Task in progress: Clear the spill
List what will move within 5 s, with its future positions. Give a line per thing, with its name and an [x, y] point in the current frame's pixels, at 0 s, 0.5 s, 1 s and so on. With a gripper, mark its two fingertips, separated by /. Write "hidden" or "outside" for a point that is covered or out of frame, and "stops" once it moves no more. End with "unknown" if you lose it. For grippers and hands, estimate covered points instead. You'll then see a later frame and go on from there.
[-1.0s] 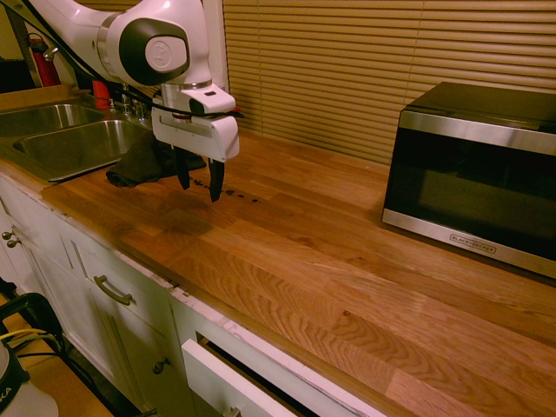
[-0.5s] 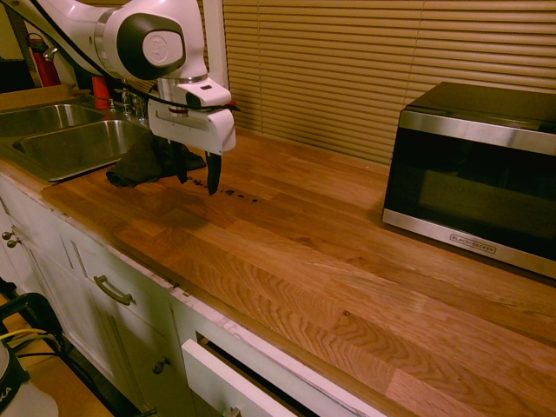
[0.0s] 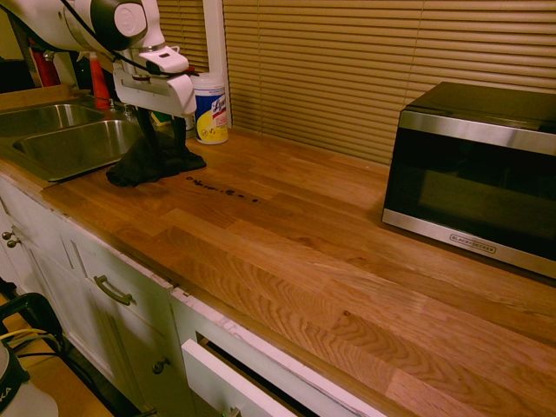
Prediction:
dark cloth: [154, 161] [154, 161] [154, 161] [154, 161] [154, 161] [156, 161] [165, 164] [191, 169] [228, 182] [268, 198] [280, 203]
robot gripper: [155, 149]/[180, 154] [143, 130]/[168, 136] [142, 133]/[166, 139] [145, 140]/[167, 146] [147, 148]/[168, 153] [153, 149]/[165, 152] [167, 150]/[176, 153] [196, 155]/[205, 159] [235, 166]/[246, 169] [278, 181]/[289, 185] [285, 183]/[296, 188]

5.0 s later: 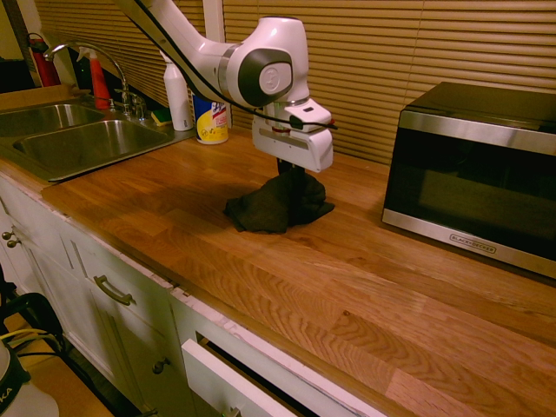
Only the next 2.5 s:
dark cloth: [280, 203] [251, 190] [209, 179] [178, 170] [171, 167] [164, 164]
robot gripper: [285, 183]/[296, 188] [237, 171]/[247, 175] [193, 160]/[203, 163] [161, 150]/[171, 154] [155, 145]/[167, 149] [149, 140]/[162, 144]

